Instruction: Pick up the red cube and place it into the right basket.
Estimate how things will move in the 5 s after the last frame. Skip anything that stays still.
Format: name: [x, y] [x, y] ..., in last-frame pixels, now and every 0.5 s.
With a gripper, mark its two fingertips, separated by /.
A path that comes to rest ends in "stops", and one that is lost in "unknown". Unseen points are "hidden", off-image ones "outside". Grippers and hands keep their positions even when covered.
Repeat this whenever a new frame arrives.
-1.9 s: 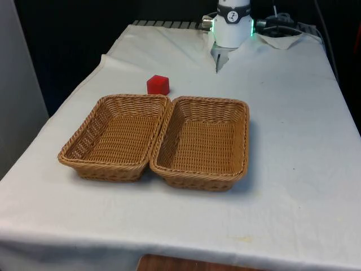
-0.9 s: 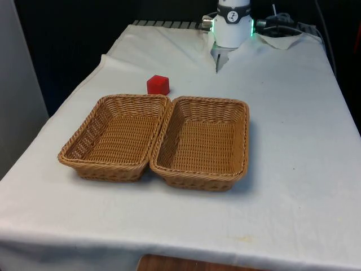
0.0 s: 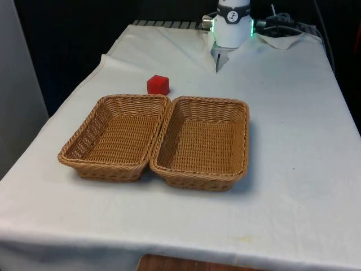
black two-finger gripper: outside outside outside [165, 31]/[198, 33] [158, 44]/[189, 48] [149, 52]/[179, 56] [147, 60]/[177, 64] [146, 68]/[175, 72] [148, 75]/[176, 79] [150, 79]/[177, 84] [148, 82]/[176, 85]

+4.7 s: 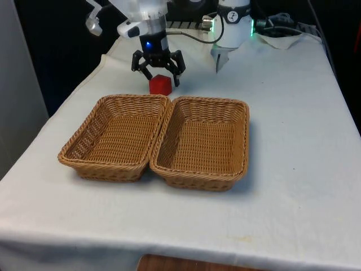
red cube: [160, 85] [161, 85] [161, 85] [161, 85] [161, 85] [161, 86] [160, 84] [154, 78] [149, 73] [144, 69] [140, 65]
black two-finger gripper: [151, 79]/[177, 86] [147, 84]/[175, 84] [151, 80]/[178, 80] [152, 79]/[180, 84] [151, 83]/[177, 87] [152, 85]/[173, 90] [152, 81]/[168, 89] [146, 76]/[163, 83] [140, 70]/[157, 77] [135, 66]/[153, 74] [131, 63]/[149, 70]

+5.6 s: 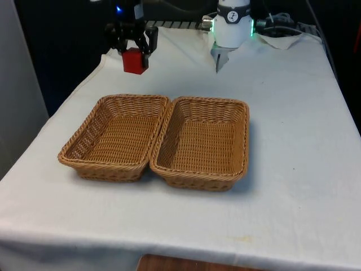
red cube: [135, 61] [133, 72] [133, 94] [123, 113] [120, 122] [118, 133] stops
black two-finger gripper: [125, 59]/[145, 67] [122, 69]/[143, 78] [123, 91]/[144, 100] [113, 110]/[134, 120] [109, 119]/[131, 128] [103, 122]/[136, 128] [101, 112]/[137, 117] [105, 93]/[143, 97] [117, 70]/[157, 73] [130, 48]/[172, 50] [150, 31]/[194, 33]

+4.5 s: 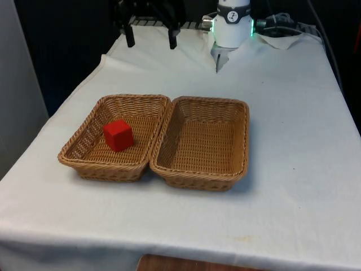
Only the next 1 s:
black two-finger gripper: [131, 46]/[173, 49] [152, 30]/[196, 32] [170, 23]/[216, 23]

